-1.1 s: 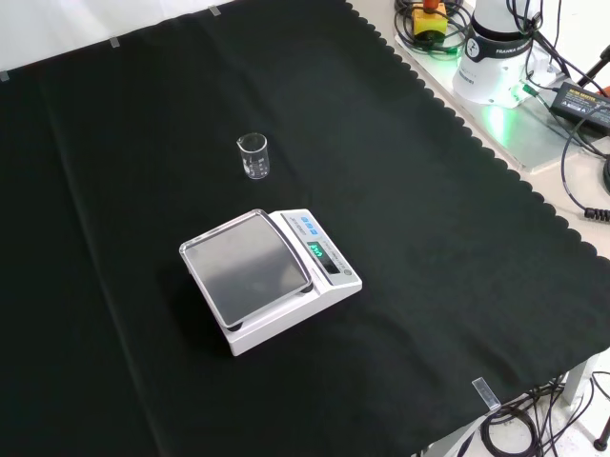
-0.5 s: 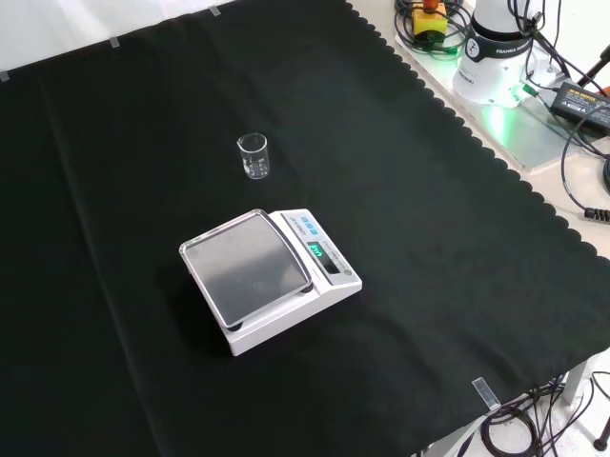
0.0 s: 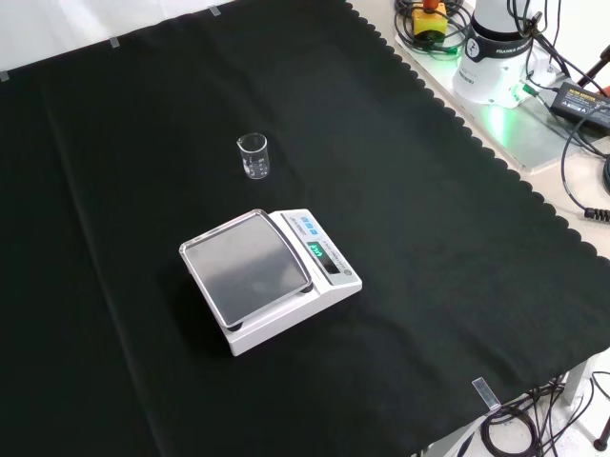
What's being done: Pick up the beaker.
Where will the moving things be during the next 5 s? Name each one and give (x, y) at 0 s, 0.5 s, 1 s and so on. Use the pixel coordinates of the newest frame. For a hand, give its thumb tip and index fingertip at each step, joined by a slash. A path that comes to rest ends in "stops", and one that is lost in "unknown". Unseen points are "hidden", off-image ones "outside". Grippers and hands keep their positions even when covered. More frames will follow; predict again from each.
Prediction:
white five-fingered robot hand: outside outside outside (292, 68)/(209, 56) (280, 85)/(202, 73) (266, 108)/(194, 95) (254, 127)/(189, 113) (248, 141)/(191, 127) (251, 150)/(200, 139) (259, 160)/(210, 148) (266, 168)/(220, 155)

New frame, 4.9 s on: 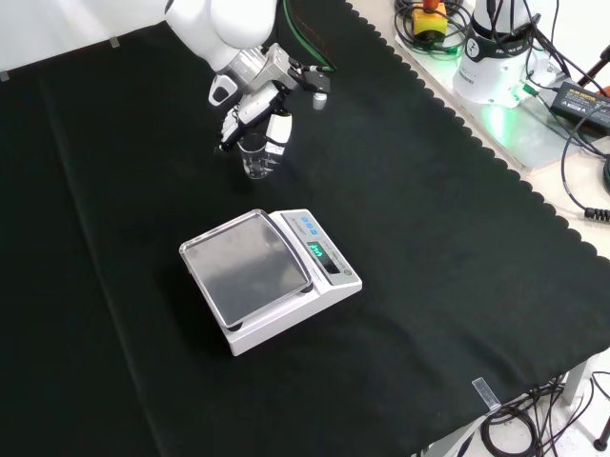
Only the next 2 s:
small clear glass beaker: (254, 156) (256, 156) (258, 156) (255, 151) (252, 123)
white five-fingered robot hand: (266, 169)/(218, 155) (267, 166)/(226, 155) (269, 164)/(234, 155) (267, 156)/(234, 151) (266, 126)/(229, 122)

